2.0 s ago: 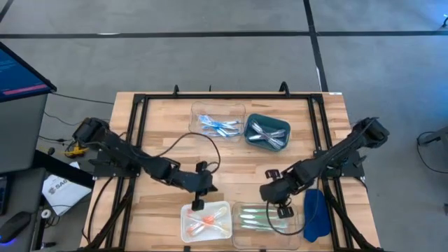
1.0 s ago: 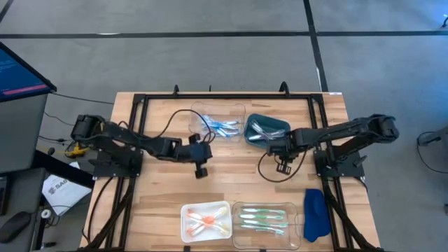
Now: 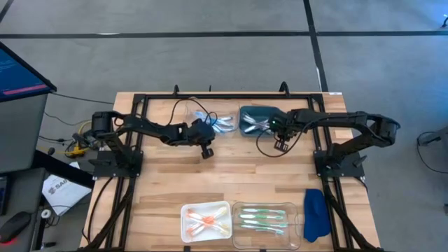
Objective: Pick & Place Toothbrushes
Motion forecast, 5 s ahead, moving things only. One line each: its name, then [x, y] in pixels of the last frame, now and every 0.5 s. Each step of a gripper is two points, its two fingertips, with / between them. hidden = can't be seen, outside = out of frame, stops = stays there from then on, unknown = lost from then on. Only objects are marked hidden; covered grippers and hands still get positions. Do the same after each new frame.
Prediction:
robot's left gripper: [212, 139]/[212, 139] [213, 133]/[213, 133] [218, 144]/[218, 144] [220, 142]/[220, 142] [222, 150]/[222, 150] [223, 153]/[223, 153] stops
robot's right gripper: [280, 136]/[280, 136] [278, 130]/[278, 130] [279, 135]/[279, 135] [269, 138]/[269, 138] [272, 146]/[272, 146] [277, 155]/[277, 155] [282, 157]/[282, 157] [285, 156]/[285, 156] [285, 155]/[285, 155] [281, 152]/[281, 152] [281, 145]/[281, 145]

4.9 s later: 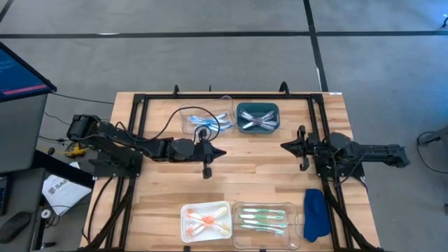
robot's left gripper: [226, 152]/[226, 152] [223, 152]/[223, 152] [196, 145]/[196, 145] [187, 148]/[187, 148] [181, 148]/[181, 148] [181, 151]/[181, 151] [179, 148]/[179, 148] [180, 150]/[180, 150] stops

